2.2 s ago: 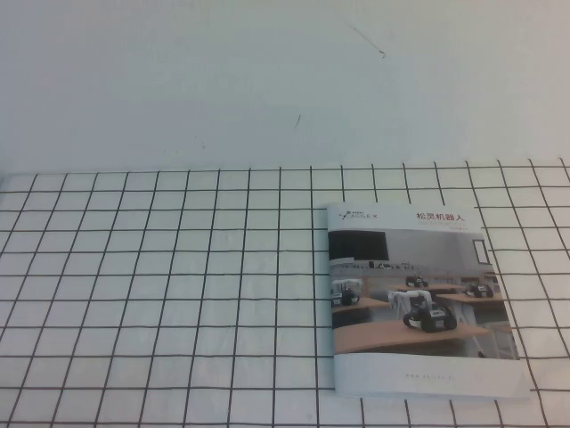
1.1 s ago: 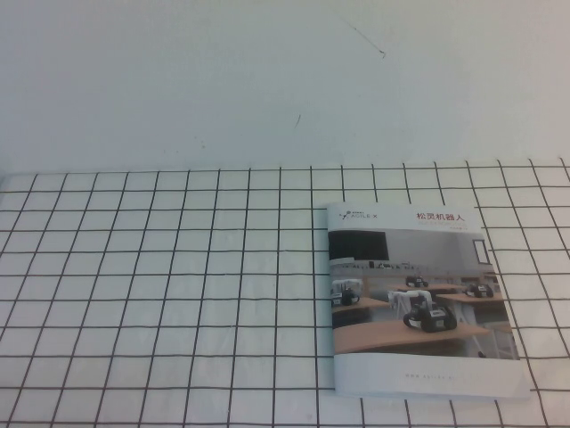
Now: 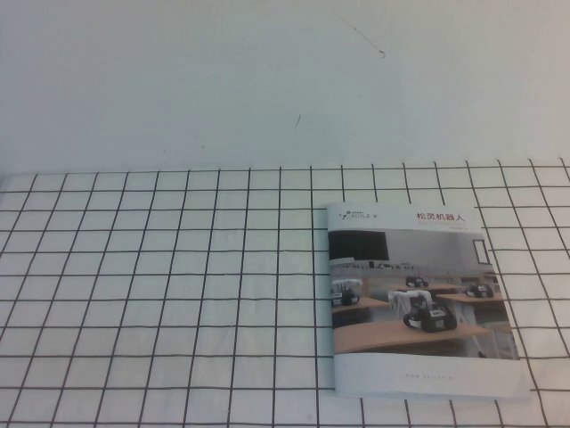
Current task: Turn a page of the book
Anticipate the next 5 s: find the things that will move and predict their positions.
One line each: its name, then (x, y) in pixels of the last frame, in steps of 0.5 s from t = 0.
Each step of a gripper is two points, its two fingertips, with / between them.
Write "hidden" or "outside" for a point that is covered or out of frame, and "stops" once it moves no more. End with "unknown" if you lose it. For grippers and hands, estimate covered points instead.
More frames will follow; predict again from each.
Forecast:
left gripper: outside outside outside outside (32, 210)/(39, 237) (162, 210)/(164, 255) (270, 262)/(263, 283) (339, 297)/(334, 310) (349, 323)/(346, 330) (346, 327)/(343, 334) (345, 327)/(342, 334)
right gripper: outside outside outside outside outside outside (554, 271)/(558, 289) (526, 287)/(528, 303) (495, 291)/(498, 306) (484, 301)/(487, 315) (476, 280)/(478, 293)

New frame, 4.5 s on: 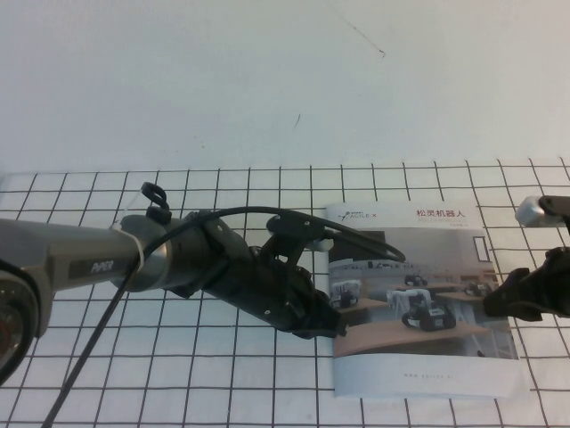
white booklet with photo cover: (424, 300) (421, 292) (419, 285) (417, 282) (415, 279) (413, 276) (411, 273) (400, 267) (380, 259) (366, 256) (326, 248)
left gripper: (346, 327)/(343, 334) (345, 327)/(342, 334) (344, 327)/(341, 334) (344, 316)/(340, 324) (344, 305)/(339, 313) (344, 293)/(338, 302) (381, 310)/(369, 321) outside (449, 415)/(441, 417) (425, 351)/(418, 360) (341, 279)/(334, 293)
right gripper: (484, 301)/(487, 315) (476, 280)/(478, 293) (468, 259)/(469, 271) (453, 253)/(455, 266) (439, 248)/(440, 262) (425, 243)/(426, 257) (413, 228)/(414, 245) (402, 229)/(401, 247) (397, 225)/(396, 243) (397, 236)/(398, 253) (397, 268)/(401, 284)

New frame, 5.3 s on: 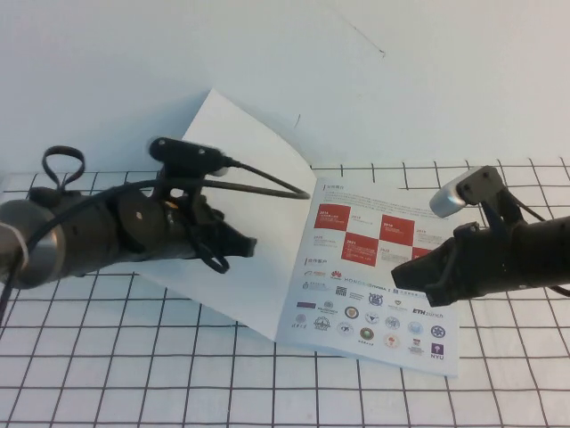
white booklet with photo cover: (297, 254) (293, 262) (292, 271) stops
left gripper: (256, 241)/(251, 255) (231, 295)/(227, 309) (216, 337)/(210, 354) (162, 272)/(152, 336) (120, 284)/(114, 348) (85, 338)/(87, 378) (49, 392)/(60, 408) (28, 404)/(42, 413) outside outside outside
right gripper: (392, 271)/(397, 285) (368, 263)/(373, 277) (366, 247)/(372, 261) (448, 196)/(482, 242) outside outside outside outside outside outside outside

